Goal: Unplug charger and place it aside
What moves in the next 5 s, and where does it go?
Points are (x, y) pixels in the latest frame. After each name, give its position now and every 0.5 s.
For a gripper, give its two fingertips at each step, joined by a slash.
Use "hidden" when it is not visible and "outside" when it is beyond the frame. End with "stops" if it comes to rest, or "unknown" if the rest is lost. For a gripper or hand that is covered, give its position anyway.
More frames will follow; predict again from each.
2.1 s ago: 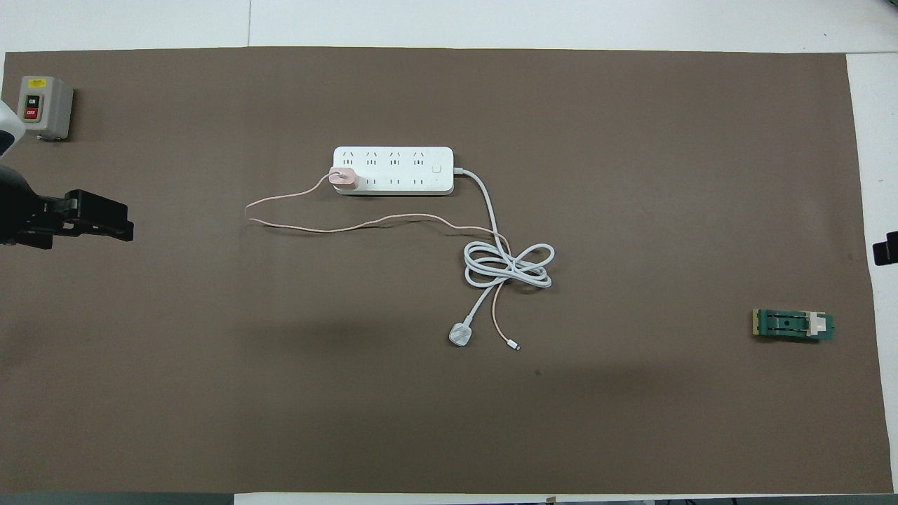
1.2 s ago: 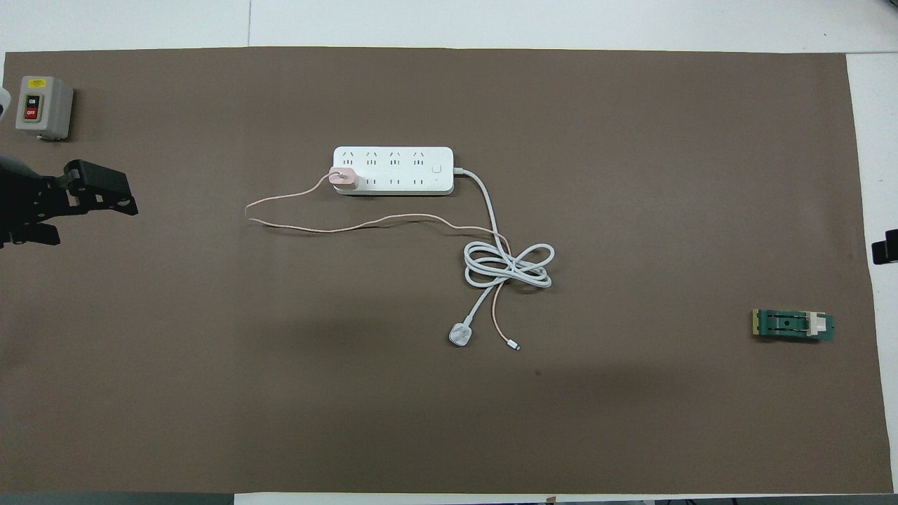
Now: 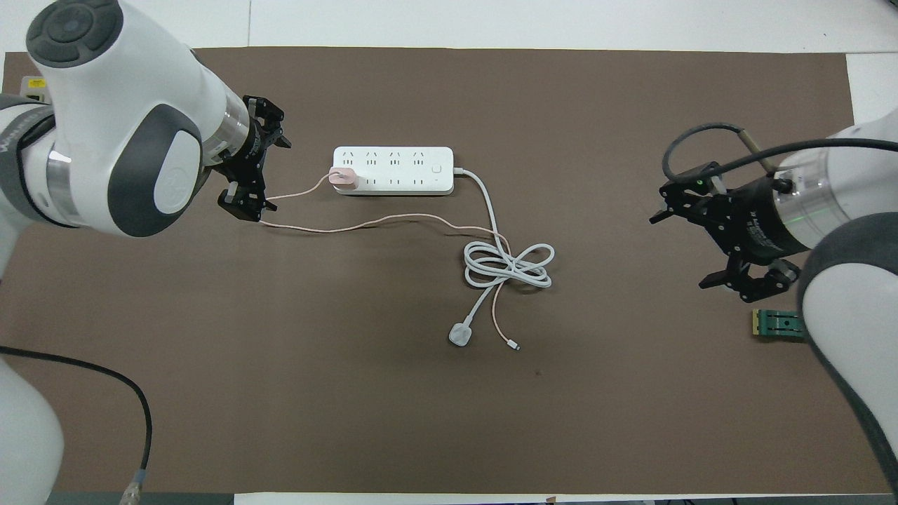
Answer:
robot's left gripper: (280, 147)/(267, 205) (315, 123)/(312, 175) (325, 122)/(322, 173) (334, 141)/(334, 190) (339, 152)/(340, 201) (337, 155)/(338, 204) (340, 153)/(341, 200) (344, 169)/(344, 197) (345, 170)/(343, 186) stops
robot's right gripper: (710, 279)/(662, 221) (572, 249)/(550, 190) (476, 228)/(473, 172) (441, 209)/(444, 159) (428, 207)/(425, 160) (430, 207)/(423, 160) (430, 204)/(423, 157) (430, 200)/(423, 154) stops

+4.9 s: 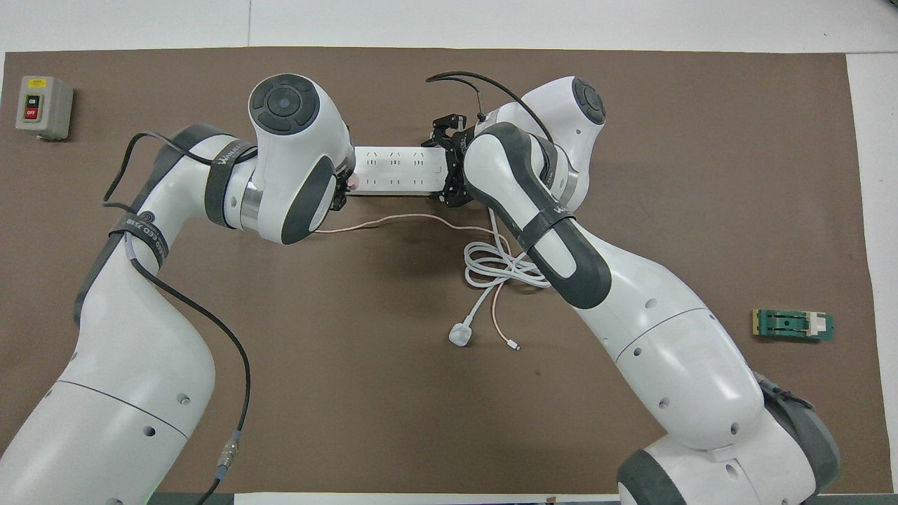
pink charger with cable: (342, 177) (342, 177) (342, 177) (340, 177) (313, 179) (250, 181) (145, 197) (100, 227) (79, 234) (109, 239) (146, 249)
robot's left gripper: (345, 170)/(343, 186) (345, 170)/(343, 187) (345, 170)/(343, 186) (342, 167)/(340, 184) (322, 174)/(315, 192) (254, 174)/(239, 190) (157, 190)/(135, 201) (111, 221)/(85, 227) (83, 236)/(58, 236) (110, 236)/(89, 236) (153, 246)/(135, 248)
robot's right gripper: (433, 194)/(425, 149) (432, 194)/(425, 149) (432, 194)/(425, 149) (432, 194)/(425, 149) (432, 194)/(425, 149) (432, 195)/(425, 150) (429, 191)/(422, 144) (431, 187)/(422, 137) (469, 171)/(457, 116) (530, 157)/(514, 94) (606, 149)/(586, 80)

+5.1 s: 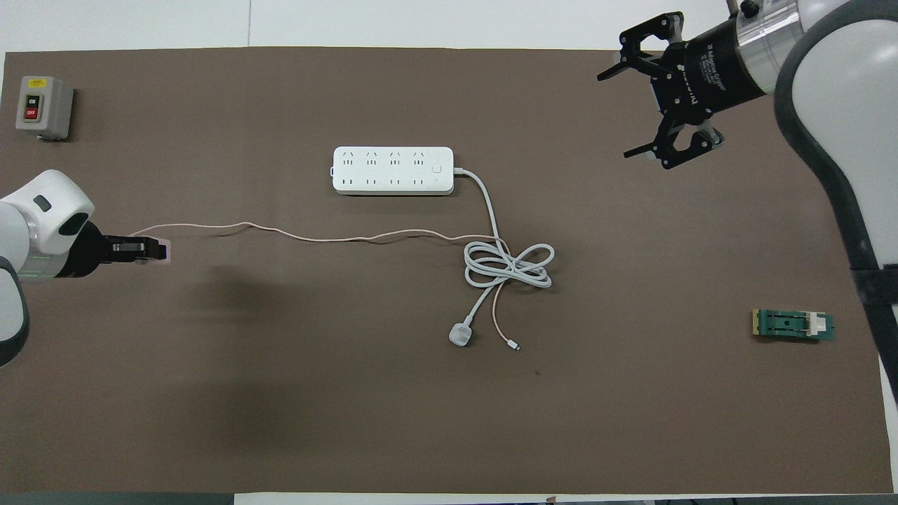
pink charger with cable: (154, 251) (157, 269) (161, 276) (149, 276) stops
robot's left gripper: (159, 251)/(142, 252) (157, 271)/(141, 272) (162, 275)/(137, 277) (124, 263)/(74, 267) (69, 231)/(9, 242) (89, 220)/(22, 235) (107, 220)/(32, 229) (110, 214)/(35, 223) (123, 211)/(46, 217) (125, 212)/(48, 218) (129, 225)/(53, 231)
robot's right gripper: (631, 150)/(606, 81) (728, 157)/(677, 108) (836, 142)/(761, 134) outside/(863, 190) outside/(888, 247) outside/(863, 253) stops

